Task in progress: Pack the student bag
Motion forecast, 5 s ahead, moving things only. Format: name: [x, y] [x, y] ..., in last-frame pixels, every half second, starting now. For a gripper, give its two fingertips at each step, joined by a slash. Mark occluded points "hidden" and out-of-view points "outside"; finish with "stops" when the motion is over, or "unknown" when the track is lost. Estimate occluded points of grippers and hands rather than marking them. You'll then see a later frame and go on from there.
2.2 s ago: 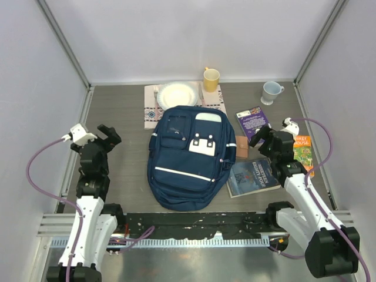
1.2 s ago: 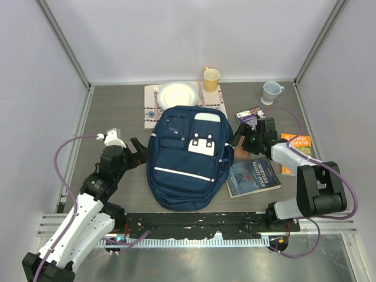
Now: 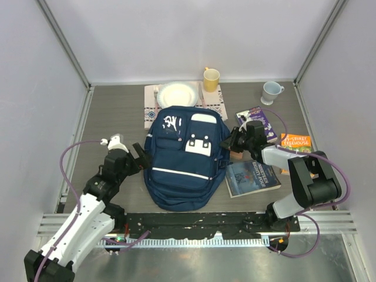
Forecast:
navy blue backpack: [187, 157] [188, 155] [196, 148] [198, 143] [200, 139] [201, 139] [202, 140] stops
robot's left gripper: [134, 164]/[151, 157] [137, 163]/[153, 156] [143, 152]/[158, 146] [149, 155]/[165, 151] [183, 175]/[202, 181] [202, 181]/[221, 189] [207, 172]/[226, 178] [210, 164]/[227, 168] [212, 164]/[219, 165] [211, 162]/[222, 163] [216, 162]/[216, 162]
robot's right gripper: [220, 145]/[221, 146] [220, 140]/[220, 140] [232, 143]/[232, 143] [237, 145]/[237, 145] [231, 142]/[231, 142] [231, 143]/[231, 143] stops

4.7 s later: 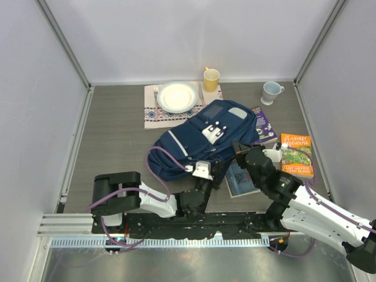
navy blue backpack: [203, 140] [203, 142] [204, 142] [202, 146] [201, 148] [202, 149] [204, 151] [204, 152] [204, 151] [207, 150] [207, 150]
robot's left gripper: [214, 162]/[218, 163] [214, 164]/[214, 164] [212, 182]/[212, 182] [212, 195]/[212, 195] [203, 193]/[203, 193] [213, 198]/[213, 198] [215, 200]/[215, 200] [217, 199]/[217, 199] [218, 199]/[218, 199] [202, 203]/[202, 203] [191, 202]/[191, 202]
robot's right gripper: [232, 143]/[232, 144] [233, 144]/[234, 144] [235, 142]/[236, 142] [235, 143]/[236, 144] [236, 137]/[236, 138] [238, 137]/[245, 141] [247, 132]/[261, 142] [230, 169]/[239, 177] [229, 172]/[229, 172] [237, 163]/[237, 163] [238, 162]/[238, 163]

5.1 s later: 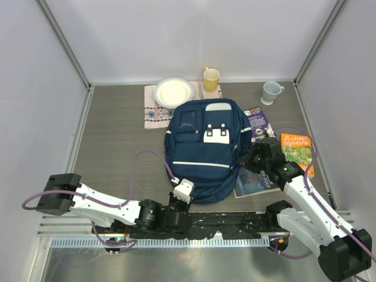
robot's left gripper: [191, 202]/[191, 202] [190, 199]/[190, 199] [194, 200]/[194, 200] [199, 200]/[199, 200] [200, 200]/[200, 200] [201, 198]/[201, 198] [206, 196]/[206, 196] [209, 197]/[209, 197] [183, 191]/[183, 191] [170, 179]/[170, 179] [166, 171]/[166, 171]
robot's right gripper: [237, 161]/[240, 163] [240, 154]/[253, 164] [241, 158]/[253, 169] [236, 163]/[247, 172] [237, 165]/[247, 174] [234, 172]/[243, 180] [232, 180]/[239, 187] [237, 182]/[237, 182] [245, 168]/[245, 168] [249, 166]/[249, 166] [249, 166]/[249, 166]

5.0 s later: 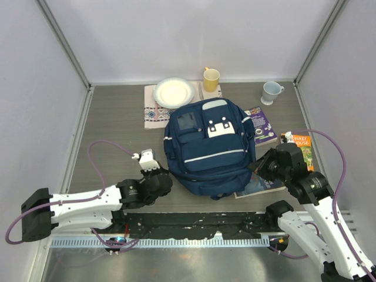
navy blue backpack: [210, 148] [213, 149] [212, 150] [209, 152] [207, 156] [205, 157] [206, 155] [206, 155] [205, 155] [204, 155] [196, 158]
robot's left gripper: [166, 171]/[166, 171] [165, 169]/[168, 169] [148, 163]/[167, 160] [138, 157]/[160, 154] [143, 156]/[164, 154] [191, 170]/[208, 182] [196, 173]/[213, 188] [201, 172]/[215, 186] [212, 178]/[213, 180] [207, 177]/[207, 177] [200, 170]/[200, 170]
robot's right gripper: [250, 166]/[250, 166] [251, 166]/[251, 166] [252, 168]/[252, 168] [237, 170]/[237, 170] [231, 180]/[231, 180] [235, 180]/[235, 180] [238, 179]/[238, 179] [238, 179]/[238, 179] [239, 179]/[239, 179] [242, 165]/[257, 172] [237, 157]/[249, 165]

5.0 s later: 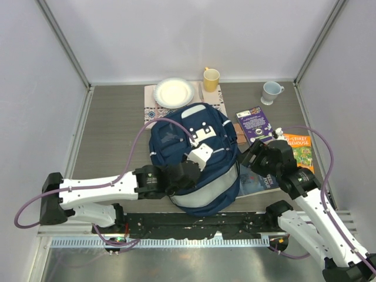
navy blue backpack: [196, 159] [190, 161] [174, 164] [161, 161] [159, 160] stops
blue Nineteen Eighty-Four book: [257, 178] [257, 178] [257, 178] [257, 178] [257, 178] [257, 178] [257, 178] [257, 178] [254, 176] [247, 170] [244, 169]
robot's left gripper: [199, 170]/[199, 170] [197, 161]/[197, 161] [182, 160]/[182, 160] [168, 163]/[168, 163] [171, 165]/[184, 167] [202, 157]/[222, 167] [223, 157]/[239, 167] [234, 166]/[248, 175] [234, 165]/[248, 173] [226, 168]/[239, 174] [227, 161]/[242, 169]
robot's right gripper: [236, 158]/[248, 165] [229, 172]/[232, 173] [210, 175]/[211, 175] [198, 165]/[202, 166] [243, 142]/[258, 154] [259, 163]/[271, 180] [264, 167]/[272, 186] [260, 173]/[270, 192] [257, 178]/[264, 190] [260, 176]/[261, 177] [259, 173]/[259, 173]

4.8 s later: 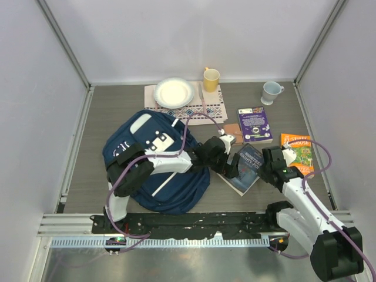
blue Nineteen Eighty-Four book: [244, 169] [243, 169] [243, 170] [242, 169] [242, 167] [242, 164] [228, 158] [216, 162] [214, 170] [214, 172] [214, 173]
robot's left gripper: [224, 167]/[239, 175] [224, 163]/[240, 170] [226, 163]/[241, 169] [227, 163]/[242, 169] [225, 163]/[241, 169] [218, 146]/[234, 151] [214, 148]/[228, 152] [202, 151]/[216, 154] [195, 157]/[210, 159] [201, 158]/[216, 160] [203, 159]/[218, 159]
robot's right gripper: [260, 173]/[260, 174] [258, 171]/[259, 172] [251, 169]/[261, 179] [251, 173]/[254, 176] [254, 168]/[255, 169] [252, 162]/[253, 164] [239, 157]/[240, 158] [229, 161]/[230, 162] [227, 169]/[228, 170] [226, 173]/[227, 174] [226, 174]/[228, 174]

